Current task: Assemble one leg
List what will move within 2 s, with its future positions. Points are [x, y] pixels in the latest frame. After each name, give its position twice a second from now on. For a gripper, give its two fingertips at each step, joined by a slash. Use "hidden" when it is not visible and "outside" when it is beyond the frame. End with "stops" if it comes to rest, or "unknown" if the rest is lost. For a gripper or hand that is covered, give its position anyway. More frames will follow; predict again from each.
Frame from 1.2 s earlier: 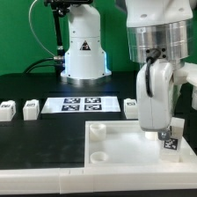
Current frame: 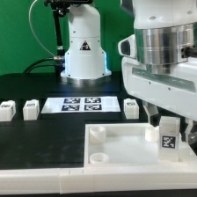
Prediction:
white square tabletop: [137, 148] [137, 148] [137, 148] [136, 144] [135, 144]
robot gripper: [191, 143]/[155, 126] [188, 142]/[157, 128] [185, 140]/[159, 131] [177, 142]/[162, 130] [169, 145]/[164, 132]

